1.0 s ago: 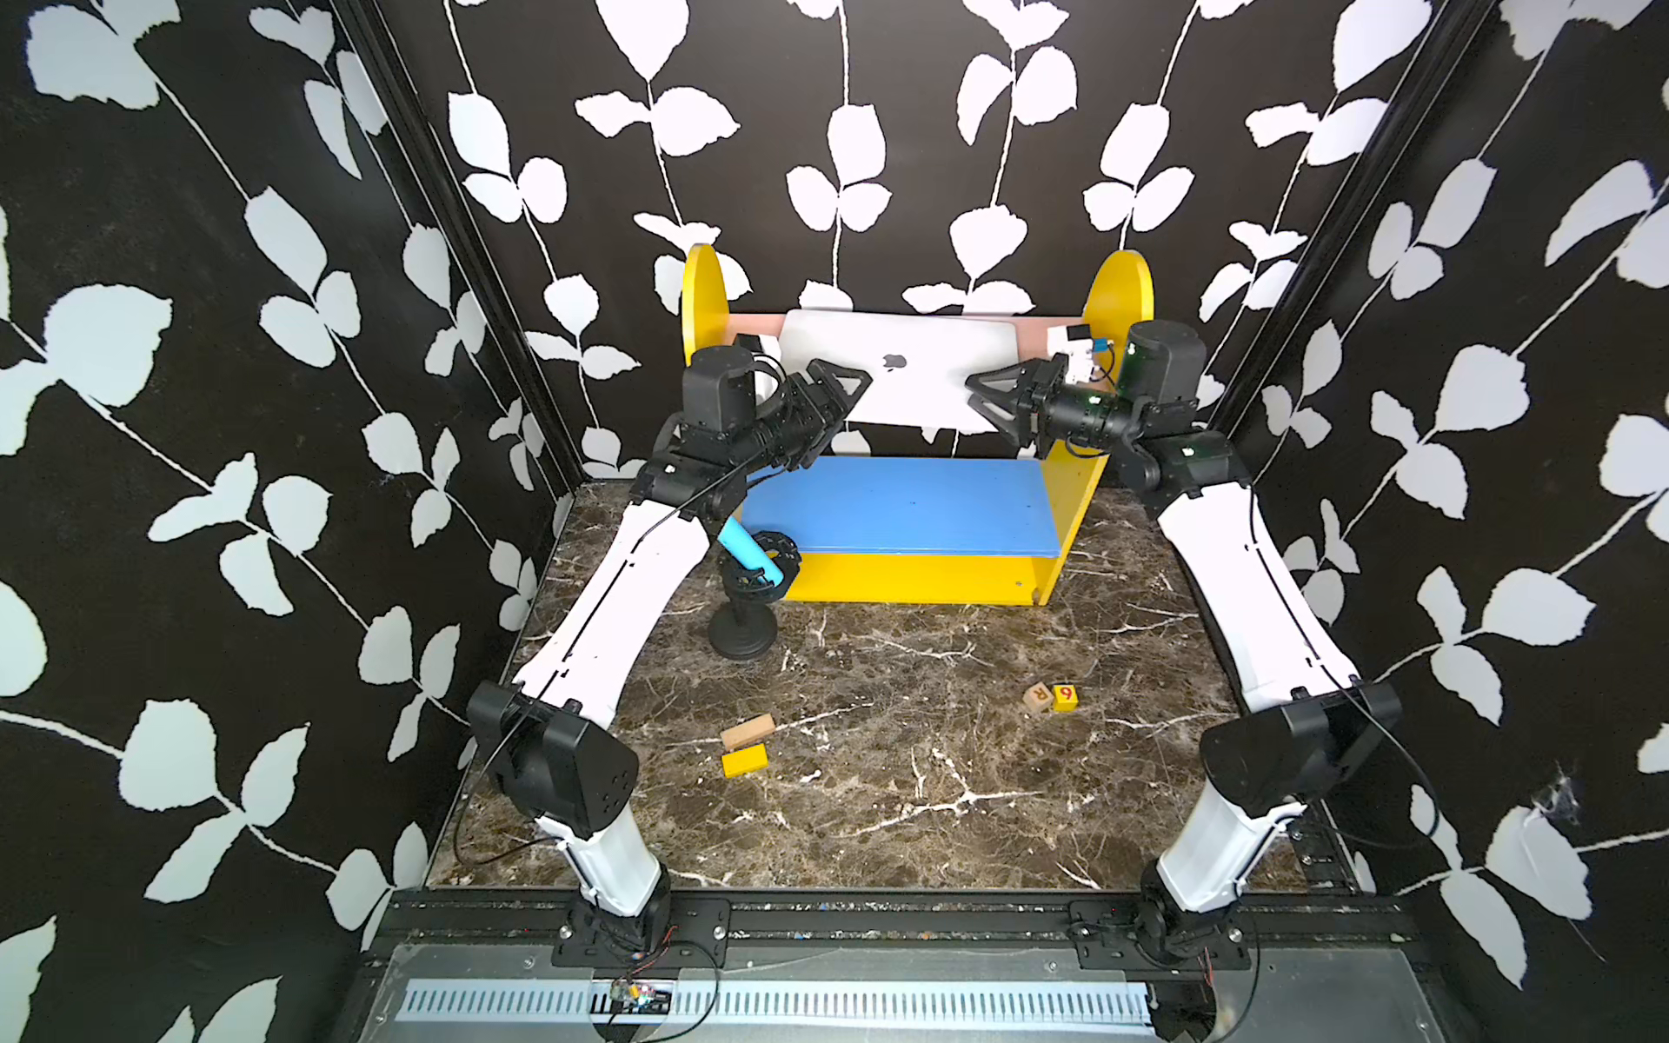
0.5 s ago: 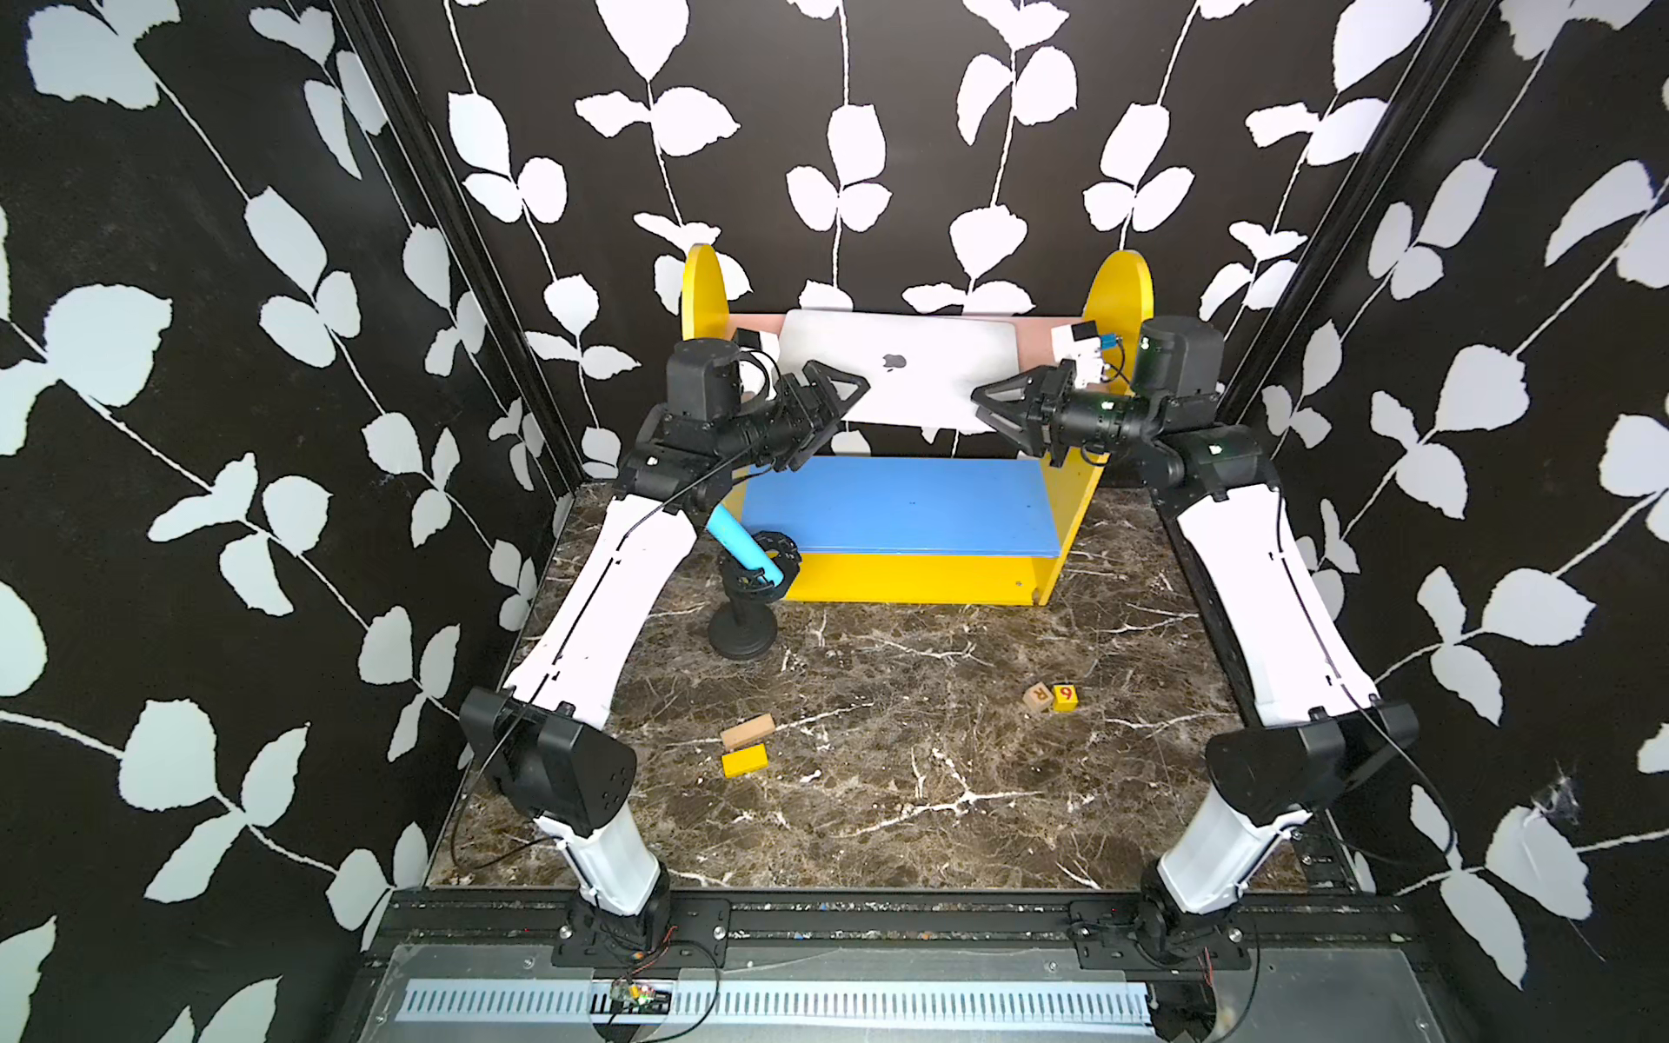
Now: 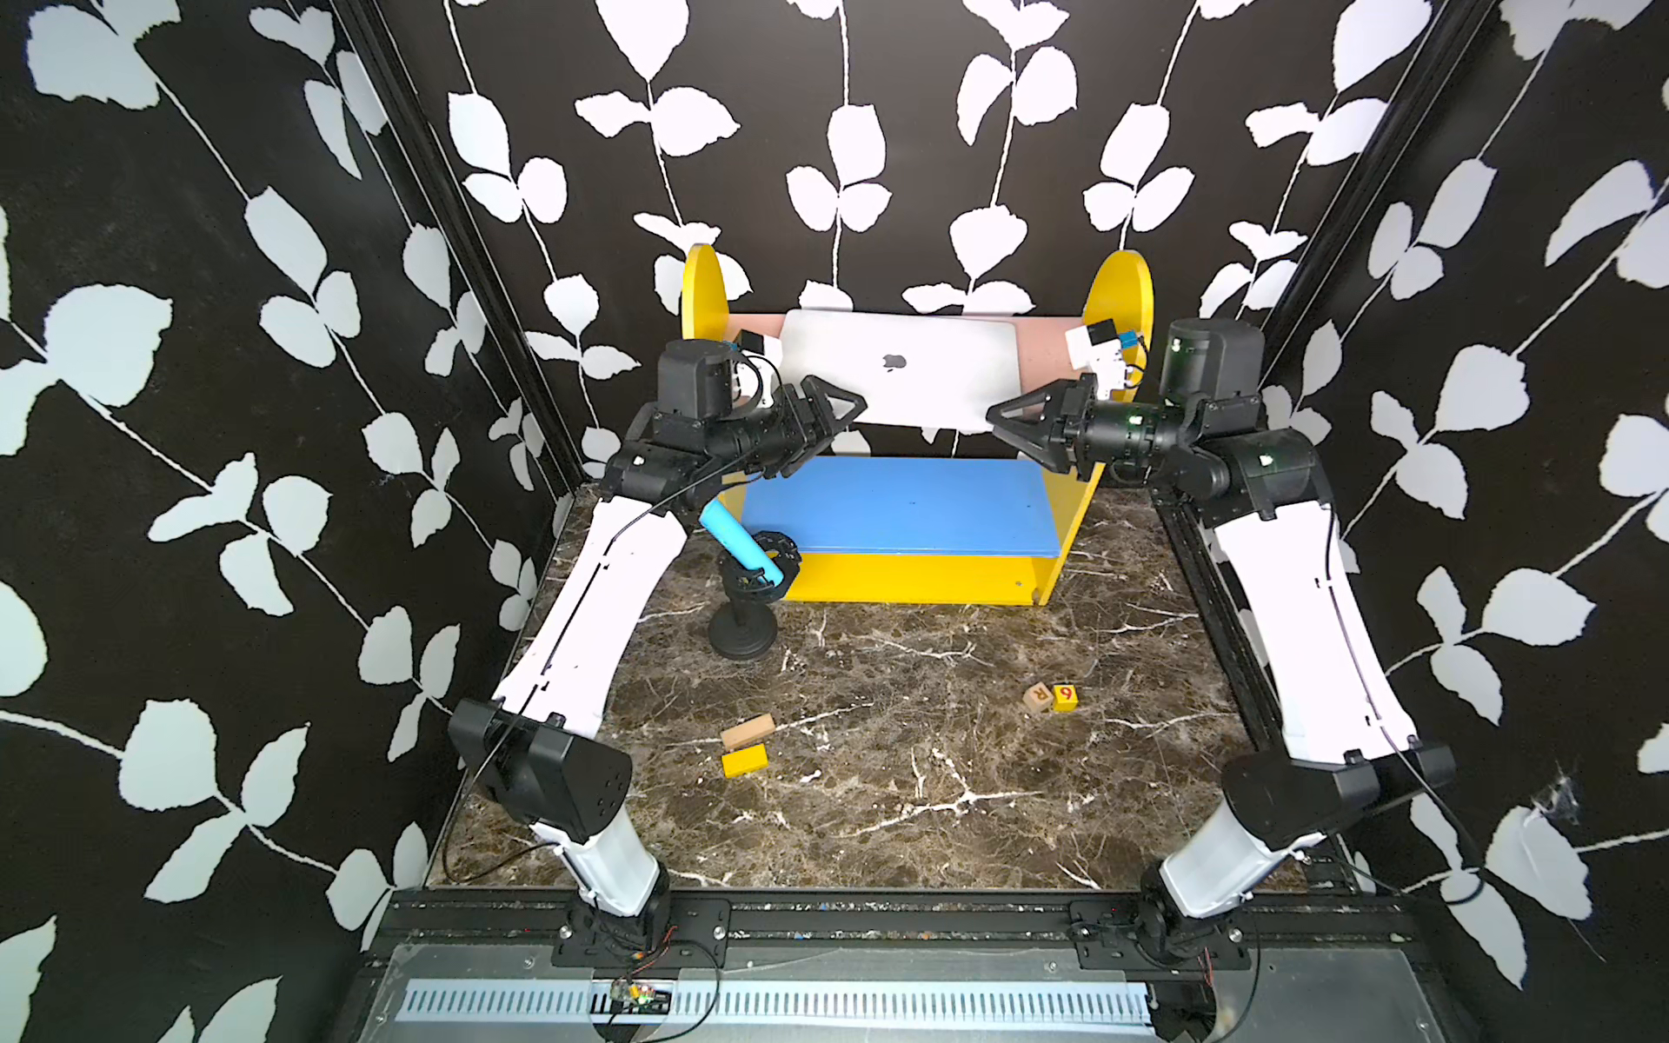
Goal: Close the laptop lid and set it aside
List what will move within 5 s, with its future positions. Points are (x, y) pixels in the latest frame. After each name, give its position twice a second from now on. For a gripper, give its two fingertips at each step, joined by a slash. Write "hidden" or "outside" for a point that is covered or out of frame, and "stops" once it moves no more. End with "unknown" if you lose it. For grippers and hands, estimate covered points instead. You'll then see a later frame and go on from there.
robot's left gripper: (830, 432)/(861, 403) (838, 426)/(847, 420) (842, 430)/(843, 430) (844, 428)/(844, 428) (850, 422)/(850, 422) (851, 415)/(851, 415) (851, 413)/(851, 413) (851, 412)/(851, 412) (851, 412)/(851, 412) (844, 401)/(848, 399) (811, 412)/(837, 398)
robot's right gripper: (988, 413)/(995, 427) (956, 454)/(960, 460) (932, 467)/(934, 469) (930, 459)/(933, 461) (948, 442)/(951, 444) (963, 423)/(966, 426) (976, 413)/(978, 417) (984, 409)/(987, 413) (999, 403)/(1001, 407) (1007, 381)/(1012, 391) (1027, 393)/(1040, 415)

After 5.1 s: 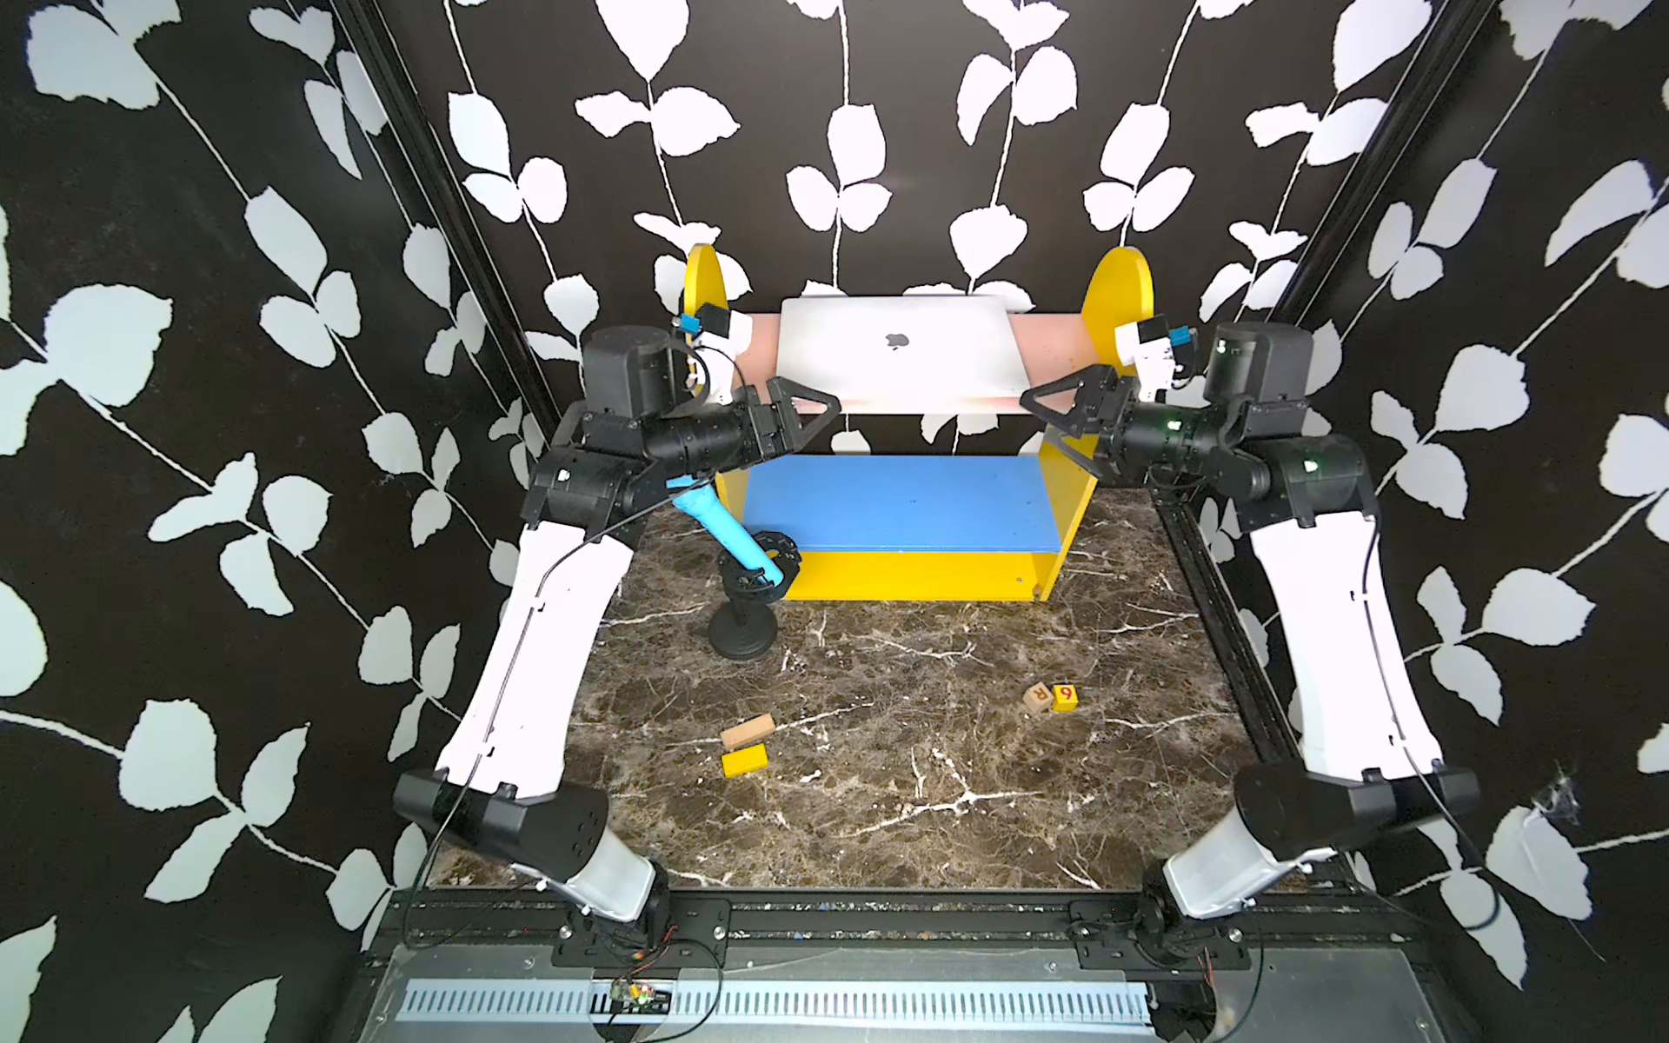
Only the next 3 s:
robot's left gripper: (798, 421)/(834, 405) (733, 496)/(791, 493) (655, 593)/(723, 583) (596, 638)/(666, 613) (606, 647)/(671, 632) (607, 632)/(671, 621) (632, 618)/(695, 616)
robot's right gripper: (1024, 398)/(1048, 434) (1052, 510)/(1097, 518) (1065, 595)/(1129, 591) (1098, 623)/(1171, 634) (1111, 637)/(1183, 650) (1093, 639)/(1161, 647) (1092, 621)/(1159, 628)

